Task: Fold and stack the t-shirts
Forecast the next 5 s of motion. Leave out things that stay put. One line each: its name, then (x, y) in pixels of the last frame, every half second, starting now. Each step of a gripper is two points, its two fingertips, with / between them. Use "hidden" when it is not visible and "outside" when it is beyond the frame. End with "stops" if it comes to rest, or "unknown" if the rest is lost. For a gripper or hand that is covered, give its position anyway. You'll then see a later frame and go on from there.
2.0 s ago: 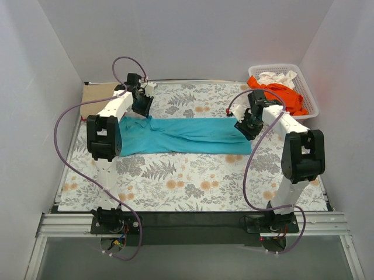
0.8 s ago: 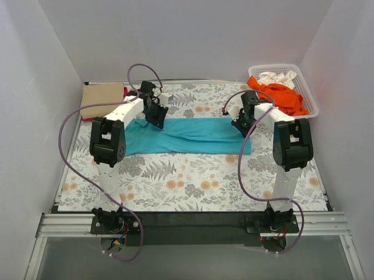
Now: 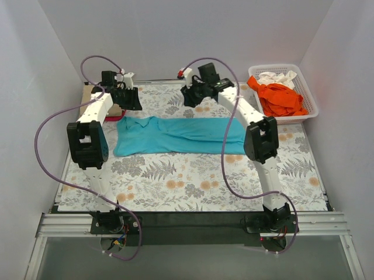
teal t-shirt: (182, 136) (182, 136) (182, 136) (182, 136) (182, 136) (182, 136) (182, 136) (182, 136) (182, 136) (182, 136) (185, 146)
robot's left gripper: (138, 108)/(143, 109) (142, 121)/(147, 122) (141, 121)/(147, 123) (145, 124)/(149, 126) (144, 124)/(145, 124) (140, 119)/(141, 120) (133, 129)/(134, 129) (131, 130)/(135, 132) (140, 128)/(145, 129) (140, 136)/(144, 137) (140, 135)/(144, 136)
robot's right gripper: (185, 104)/(188, 100) (160, 114)/(166, 108) (160, 118)/(165, 113) (163, 116)/(163, 116) (160, 120)/(165, 115) (160, 123)/(163, 120) (161, 122)/(162, 121) (182, 126)/(185, 122) (217, 135)/(221, 130) (232, 138)/(235, 134) (237, 163)/(238, 161)

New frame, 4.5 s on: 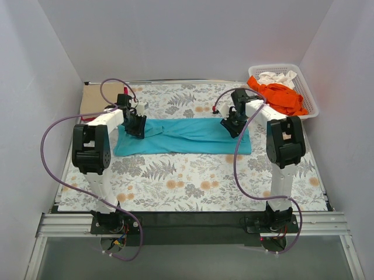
teal t-shirt: (182, 136) (185, 146) (188, 155) (191, 145) (195, 134) (191, 135) (187, 137) (183, 138) (183, 137) stops
robot's left gripper: (140, 136)/(144, 137) (140, 135)/(144, 136) (147, 139)/(149, 139) (161, 111)/(164, 112) (161, 100)/(170, 103) (155, 106)/(164, 107) (163, 115)/(171, 117) (169, 101)/(176, 103) (162, 101)/(171, 106) (158, 170)/(161, 183) (161, 180)/(161, 193)
robot's right gripper: (232, 138)/(235, 134) (237, 163)/(238, 161) (239, 153)/(240, 151) (238, 163)/(240, 161) (228, 154)/(229, 152) (208, 181)/(208, 180) (208, 170)/(209, 165) (219, 163)/(221, 158) (217, 152)/(219, 146) (206, 194)/(204, 186) (204, 194)/(202, 187)

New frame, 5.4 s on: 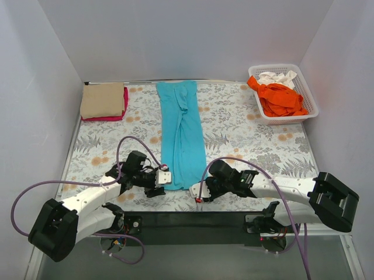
teal t-shirt: (181, 135) (181, 135) (181, 135) (181, 136) (180, 132) (180, 125) (180, 120) (179, 119) (179, 119) (179, 121) (179, 130)
robot's left gripper: (166, 182)/(166, 193) (167, 183)/(167, 191) (167, 186)/(167, 192) (167, 188)/(166, 190) (167, 182)/(167, 184) (165, 142)/(165, 144) (165, 121)/(165, 122) (160, 117)/(164, 123) (161, 138)/(165, 146) (166, 151)/(168, 159) (169, 153)/(169, 156)
robot's right gripper: (206, 192)/(204, 186) (205, 191)/(203, 183) (203, 187)/(202, 182) (203, 186)/(203, 185) (203, 177)/(203, 176) (200, 147)/(200, 146) (196, 123)/(196, 122) (196, 123)/(197, 115) (199, 142)/(200, 132) (199, 155)/(198, 147) (198, 153)/(198, 152)

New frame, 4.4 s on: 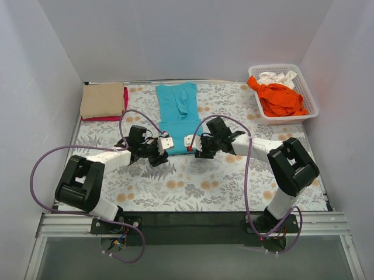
teal t-shirt: (179, 119) (179, 128) (179, 138) (179, 147) (180, 158) (181, 157) (180, 155) (180, 152) stops
robot's left gripper: (166, 152)/(168, 160) (168, 152)/(169, 156) (169, 162)/(169, 164) (166, 179)/(165, 181) (164, 180)/(164, 182) (161, 154)/(161, 156) (161, 139)/(161, 140) (162, 131)/(162, 133) (162, 128)/(163, 129) (161, 120)/(163, 122) (155, 122)/(159, 124)
robot's right gripper: (199, 155)/(198, 146) (198, 153)/(198, 152) (199, 159)/(199, 158) (203, 173)/(202, 173) (202, 178)/(202, 177) (201, 156)/(201, 155) (198, 139)/(198, 138) (197, 130)/(197, 130) (197, 129)/(197, 129) (202, 130)/(202, 126) (193, 121)/(196, 115)

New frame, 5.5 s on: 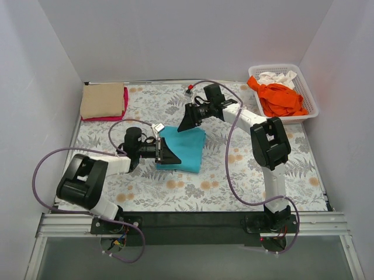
robot's left gripper: (181, 161)/(181, 161) (183, 169)/(184, 167) (183, 168)/(184, 166) (163, 141)/(165, 139) (128, 128)/(133, 123) (126, 130)/(132, 126) (122, 129)/(129, 124) (116, 130)/(127, 122) (119, 137)/(131, 129) (143, 148)/(154, 141) (160, 141)/(167, 135)
robot's right gripper: (177, 130)/(179, 129) (174, 136)/(175, 136) (175, 137)/(177, 137) (173, 120)/(175, 118) (159, 133)/(162, 130) (162, 132)/(168, 126) (153, 123)/(160, 117) (155, 134)/(163, 127) (158, 132)/(159, 132) (156, 125)/(156, 124) (159, 124)/(160, 124)

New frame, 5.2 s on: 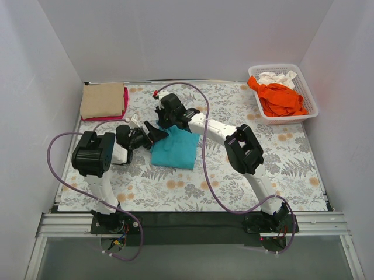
teal t-shirt: (175, 147) (176, 147) (163, 127) (149, 113) (137, 102) (129, 98) (120, 93) (119, 85) (113, 89) (109, 97) (106, 97)
robot's left gripper: (162, 140)/(168, 134) (168, 135)/(170, 134) (155, 120)/(157, 119) (140, 97)/(142, 97) (128, 86)/(130, 86) (122, 78)/(124, 78) (114, 75)/(116, 75) (111, 64)/(113, 65) (105, 70)/(108, 70) (100, 77)/(102, 77) (92, 85)/(98, 86)
robot's right gripper: (160, 123)/(160, 123) (163, 124)/(164, 123) (180, 102)/(196, 97) (200, 103)/(218, 97) (201, 106)/(218, 99) stops

